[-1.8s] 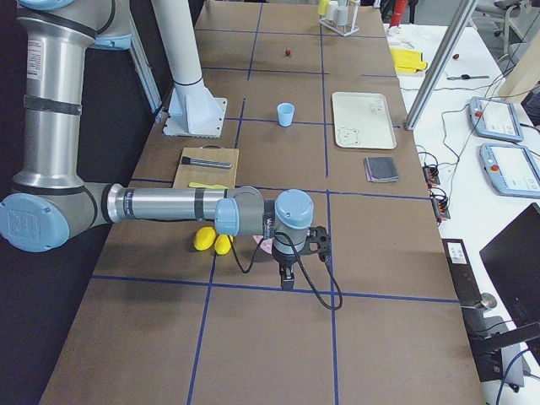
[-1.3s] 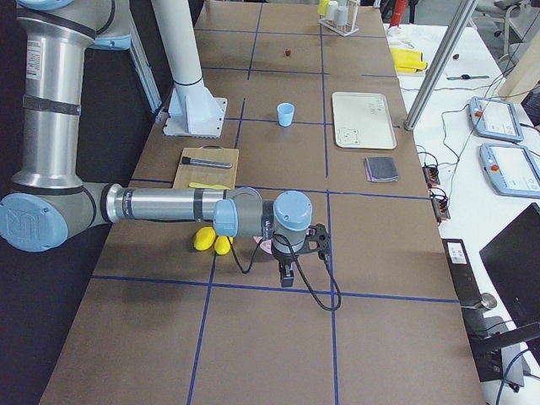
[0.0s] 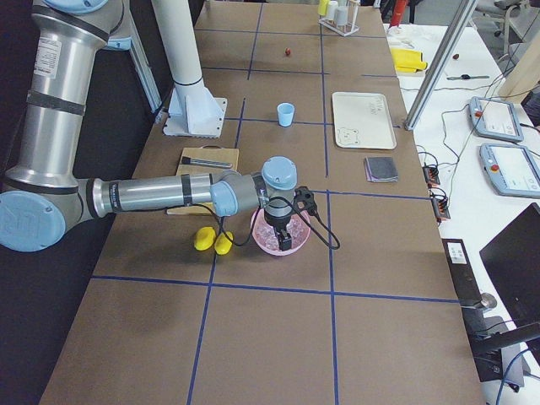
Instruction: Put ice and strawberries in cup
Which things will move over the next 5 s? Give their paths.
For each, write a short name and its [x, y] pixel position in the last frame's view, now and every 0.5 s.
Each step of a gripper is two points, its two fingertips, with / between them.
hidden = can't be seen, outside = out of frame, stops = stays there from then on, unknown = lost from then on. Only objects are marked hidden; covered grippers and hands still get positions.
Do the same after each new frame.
clear ice cube: [280, 240] [280, 240] [280, 240] [280, 240] [280, 240] [281, 239] [282, 238] [287, 217] [292, 194] [304, 139] [301, 123]
left gripper: [285, 250]/[284, 244] [282, 246]/[282, 240] [279, 242]/[279, 237] [279, 242]/[280, 237] [279, 242]/[280, 238] [280, 241]/[281, 237] [282, 240]/[282, 236] [287, 219]/[287, 215] [292, 196]/[292, 191] [303, 140]/[306, 137] [299, 124]/[303, 121]

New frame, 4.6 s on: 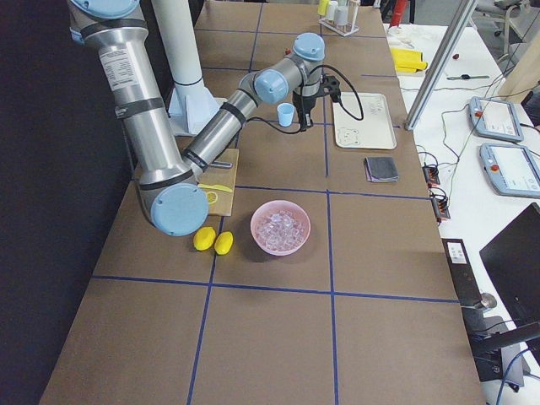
clear ice cube: [306, 128] [299, 122] [292, 115] [286, 108] hidden hidden hidden hidden hidden hidden hidden
left gripper: [305, 130]/[309, 127] [298, 123]/[302, 120] [291, 116]/[295, 114] [284, 108]/[288, 108] [287, 123]/[290, 121] [290, 140]/[292, 137] [291, 159]/[292, 155] [283, 195]/[283, 190] [278, 216]/[278, 211] [278, 222]/[278, 217] [278, 224]/[278, 220]

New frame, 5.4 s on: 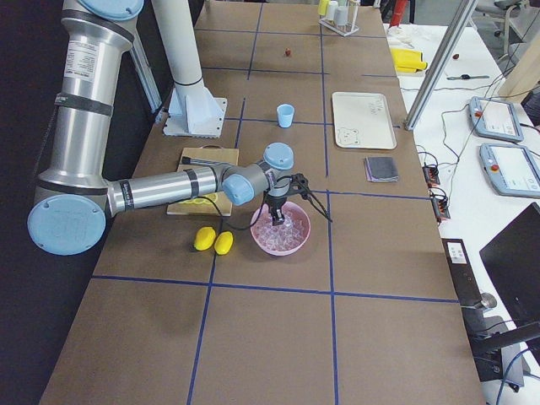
clear ice cube: [278, 223] [281, 211] [284, 200] [287, 188] [286, 151] [285, 112] [285, 103] [286, 106] hidden hidden hidden
left gripper: [278, 224]/[278, 220] [280, 213]/[281, 209] [283, 201]/[284, 197] [286, 189]/[287, 185] [285, 151]/[287, 149] [284, 112]/[288, 110] [284, 103]/[288, 102] [284, 106]/[288, 105] [288, 114]/[292, 112] [292, 123]/[295, 121] [297, 133]/[299, 130]

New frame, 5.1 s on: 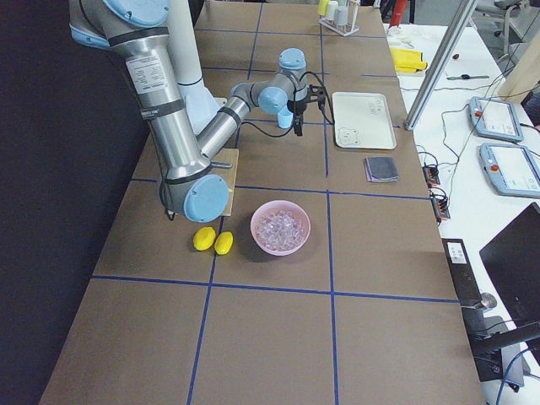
clear ice cube: [295, 226] [295, 226] [295, 226] [295, 226] [295, 226] [295, 226] [295, 226] [295, 218] [296, 204] [296, 190] [293, 156]
left gripper: [298, 136]/[300, 132] [300, 175]/[301, 171] [302, 212]/[301, 207] [300, 223]/[299, 217] [299, 229]/[297, 224] [297, 229]/[296, 224] [295, 228]/[295, 224] [295, 219]/[295, 215] [295, 205]/[295, 201] [296, 192]/[295, 187] [292, 157]/[293, 154]

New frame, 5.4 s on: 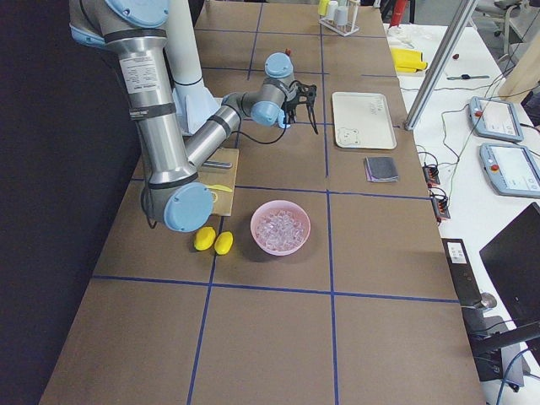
clear ice cube: [289, 123] [280, 105] [280, 104] [280, 105] hidden hidden hidden hidden hidden hidden hidden
left gripper: [289, 124]/[291, 121] [278, 105]/[282, 104] [277, 104]/[281, 103] [277, 106]/[282, 105] [276, 109]/[281, 108] [278, 118]/[282, 117] [282, 132]/[286, 130] [286, 146]/[288, 143] [287, 160]/[289, 156] [289, 168]/[290, 164] [289, 168]/[290, 163]
right gripper: outside outside outside outside outside outside [291, 26]/[291, 23] [290, 34]/[290, 30] [289, 47]/[289, 43] [288, 55]/[288, 51] [288, 56]/[288, 52]

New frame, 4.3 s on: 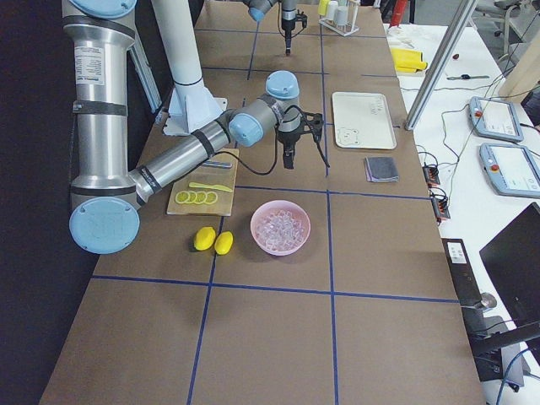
red strawberry: [288, 52] [288, 53] [288, 54] [288, 65] [288, 80] hidden hidden hidden hidden hidden hidden
left gripper: [289, 169]/[289, 165] [289, 168]/[290, 164] [289, 167]/[290, 163] [289, 175]/[289, 171] [288, 186]/[288, 181] [287, 193]/[287, 188] [287, 198]/[287, 193] [287, 203]/[287, 198] [288, 207]/[288, 202] [291, 222]/[291, 217] [295, 243]/[295, 237]
right gripper: [288, 55]/[288, 51] [288, 56]/[288, 52] [288, 56]/[288, 53] [288, 67]/[288, 64] [288, 81]/[288, 78] [286, 91]/[286, 87] [284, 96]/[284, 93] [286, 98]/[285, 94] [295, 92]/[294, 88] [301, 71]/[300, 68] [304, 44]/[304, 40]

